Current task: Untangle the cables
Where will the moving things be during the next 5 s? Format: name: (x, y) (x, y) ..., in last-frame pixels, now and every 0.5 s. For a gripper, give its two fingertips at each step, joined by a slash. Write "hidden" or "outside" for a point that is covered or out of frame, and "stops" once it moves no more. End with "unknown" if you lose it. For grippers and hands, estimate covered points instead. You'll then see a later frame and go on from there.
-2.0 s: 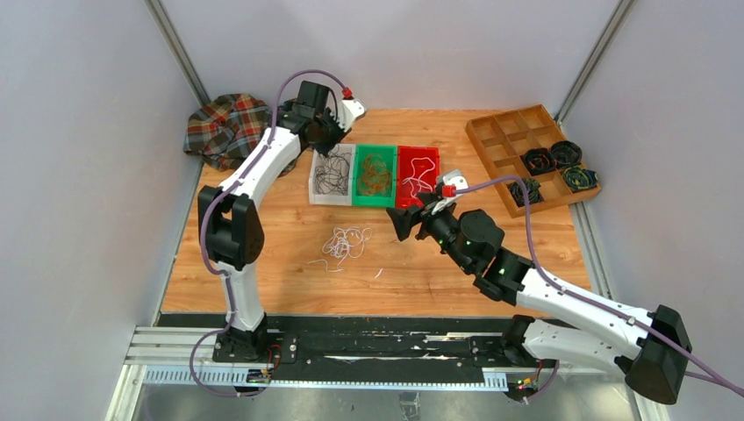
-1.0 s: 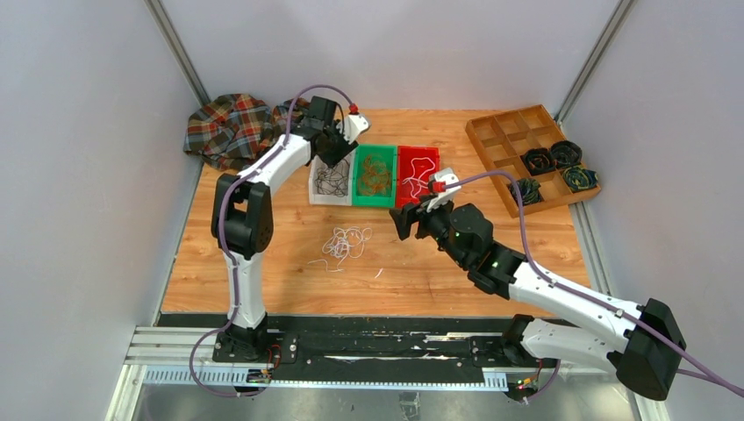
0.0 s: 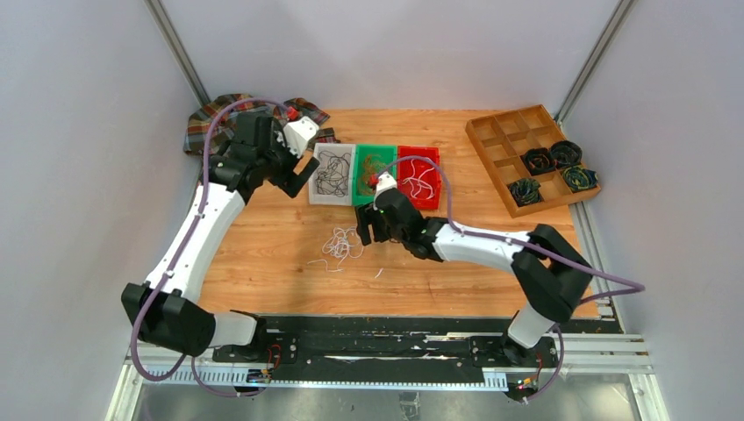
white cable: (343, 244) (341, 245) (342, 242) (345, 235) (336, 242) (333, 236) (327, 225) (317, 193) (304, 148) (326, 170) (376, 177)
white cable: (345, 245) (342, 246) (342, 246) (347, 247) (345, 255) (339, 256) (340, 249) (332, 247) (342, 266) (347, 264) (349, 263)
robot's left gripper: (276, 157)/(304, 181) (282, 163)/(309, 186) (292, 165)/(317, 189) (308, 174)/(325, 205) (319, 195)/(327, 225) (325, 205)/(325, 206) (324, 191)/(324, 191) (317, 152)/(317, 152) (297, 114)/(297, 115) (324, 148)/(324, 148) (385, 149)/(386, 150)
robot's right gripper: (358, 230)/(380, 221) (356, 245)/(372, 238) (359, 224)/(359, 224) (349, 202)/(350, 201) (334, 209)/(335, 209) (330, 217)/(339, 205) (326, 211)/(336, 199) (332, 225)/(338, 219) (345, 252)/(352, 246) (358, 229)/(378, 214) (430, 213)/(456, 212)

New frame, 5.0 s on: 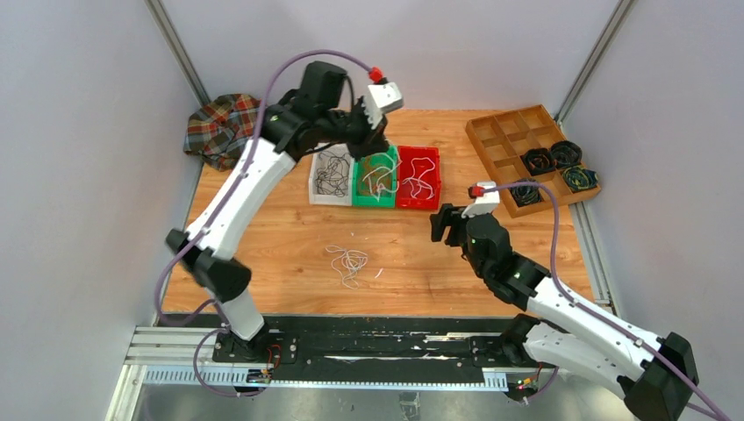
white cable: (379, 177) (411, 169) (418, 173) stops
white cable: (349, 263) (349, 263) (349, 263) (349, 263) (349, 263) (349, 263) (350, 260) (354, 249) (350, 240) (351, 224) (379, 188)
robot's left gripper: (389, 148)/(389, 148) (420, 139)/(420, 140) (428, 151)/(428, 151) (416, 152)/(426, 165) (370, 153)/(387, 179) (333, 235)/(346, 259) (344, 250)/(356, 261) (355, 238)/(355, 238) (354, 221)/(354, 222) (353, 203)/(353, 203) (377, 172)/(377, 172)
robot's right gripper: (433, 214)/(459, 213) (454, 210)/(480, 213) (455, 211)/(480, 213) (451, 209)/(477, 210) (435, 203)/(463, 202) (416, 215)/(440, 211) (416, 216)/(437, 213) (403, 217)/(426, 211) (351, 224)/(370, 207) (344, 236)/(358, 223) (403, 206)/(429, 196)

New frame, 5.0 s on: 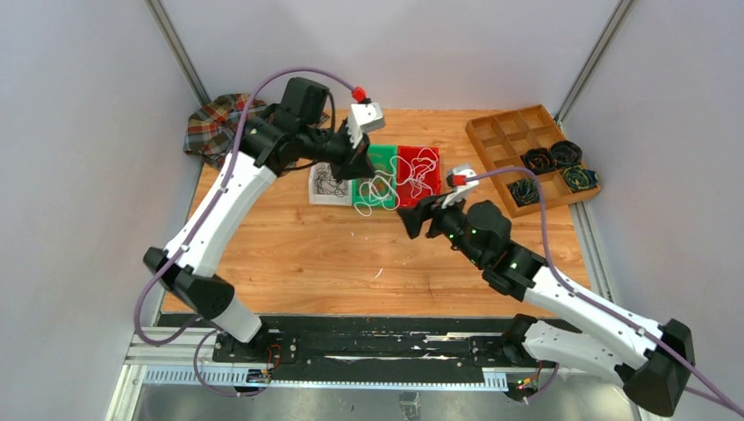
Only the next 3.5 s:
white cable: (378, 190) (420, 158) (420, 165) (419, 176) stops
robot's left gripper: (375, 174)/(375, 174) (418, 137)/(418, 138) (419, 146)/(419, 146) (416, 162)/(416, 162) (412, 175)/(419, 182) (402, 141)/(426, 163) (258, 158)/(291, 167) (268, 211)/(297, 216)
robot's right gripper: (398, 208)/(424, 197) (445, 196)/(473, 197) (457, 197)/(487, 200) (465, 196)/(494, 201) (464, 198)/(494, 203) (469, 186)/(501, 192) (508, 194)/(541, 203) (521, 227)/(551, 239)

